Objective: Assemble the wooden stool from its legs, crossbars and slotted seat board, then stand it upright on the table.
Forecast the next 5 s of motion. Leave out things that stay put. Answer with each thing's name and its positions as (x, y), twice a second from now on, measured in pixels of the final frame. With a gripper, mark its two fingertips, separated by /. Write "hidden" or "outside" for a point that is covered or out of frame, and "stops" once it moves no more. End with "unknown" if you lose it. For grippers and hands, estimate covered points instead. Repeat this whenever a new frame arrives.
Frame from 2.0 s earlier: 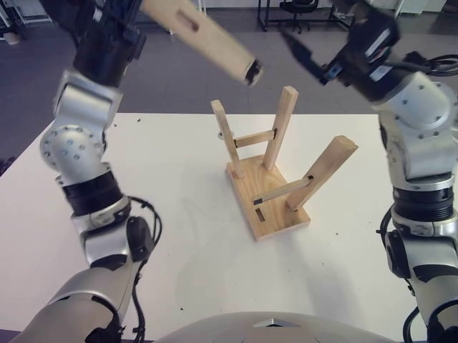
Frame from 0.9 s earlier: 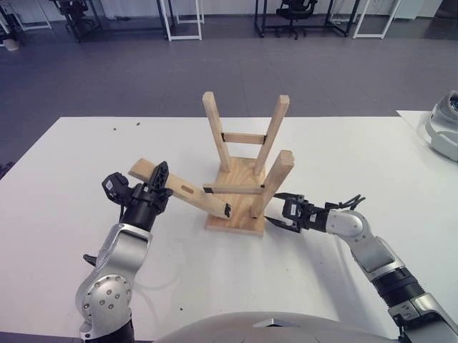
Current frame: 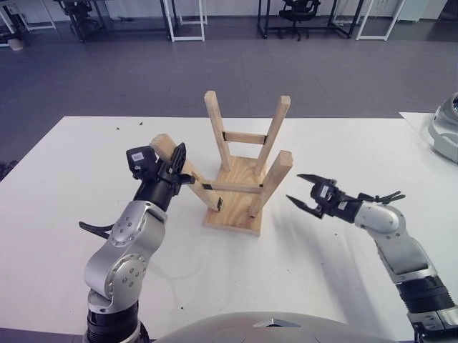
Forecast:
wooden leg with slot: (188, 173) (196, 171) (195, 172) (194, 173) (200, 178) (206, 183) (207, 184) (208, 183) (210, 182) (205, 183) (189, 188)
wooden stool assembly: (243, 169) (243, 169) (243, 169) (241, 169) (245, 171) (248, 172) (249, 172) (249, 170) (249, 169) (248, 175) (243, 192)
left gripper: (170, 146)/(183, 143) (183, 144)/(198, 141) (183, 149)/(203, 148) (183, 155)/(210, 159) (186, 116)/(224, 126) (190, 86)/(233, 105) (185, 78)/(225, 103) (166, 58)/(209, 79) (147, 38)/(194, 56) (145, 74)/(184, 94) (167, 193)/(183, 226)
right gripper: (296, 175)/(286, 195) (304, 152)/(290, 171) (303, 150)/(289, 169) (302, 150)/(288, 169) (318, 126)/(300, 144) (311, 109)/(291, 125) (285, 111)/(267, 126) (291, 116)/(273, 130) (296, 120)/(280, 133) (302, 130)/(287, 144) (307, 149)/(295, 168)

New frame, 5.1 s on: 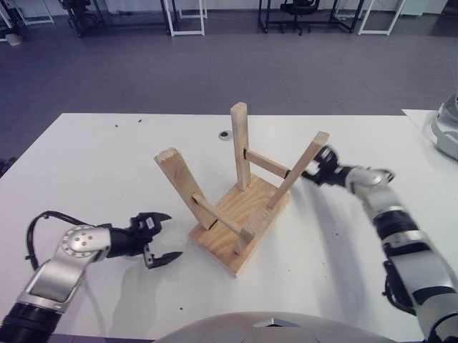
wooden leg with slot: (186, 189) (196, 156) (197, 156) (200, 154) (202, 154) (209, 166) (211, 180) (209, 185) (209, 185) (204, 182) (196, 238)
wooden stool assembly: (243, 196) (246, 184) (246, 184) (243, 186) (240, 186) (244, 179) (245, 185) (245, 191) (243, 191) (244, 174) (251, 199)
left gripper: (172, 217)/(183, 252) (166, 186)/(188, 210) (175, 203)/(194, 233) (168, 207)/(190, 233) (165, 205)/(188, 231) (162, 195)/(184, 223) (162, 192)/(183, 225) (183, 203)/(194, 240) (194, 213)/(198, 241) (187, 183)/(193, 195) (186, 177)/(193, 175)
right gripper: (308, 153)/(297, 172) (298, 194)/(291, 211) (313, 193)/(302, 209) (302, 209)/(293, 227) (298, 213)/(289, 231) (310, 204)/(302, 224) (318, 198)/(311, 218) (308, 202)/(305, 225) (297, 210)/(292, 230) (308, 170)/(304, 181) (327, 176)/(326, 175)

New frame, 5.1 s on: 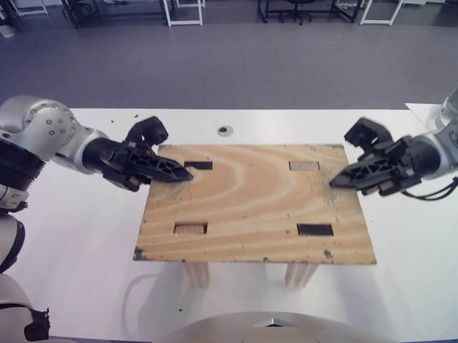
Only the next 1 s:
wooden leg with slot: (195, 257) (181, 242) (181, 242)
wooden stool assembly: (253, 211) (232, 205) (232, 205)
left gripper: (187, 182)/(193, 177) (165, 167)/(174, 150) (120, 135)/(148, 139)
right gripper: (330, 187)/(329, 184) (325, 191)/(340, 175) (385, 162)/(359, 160)

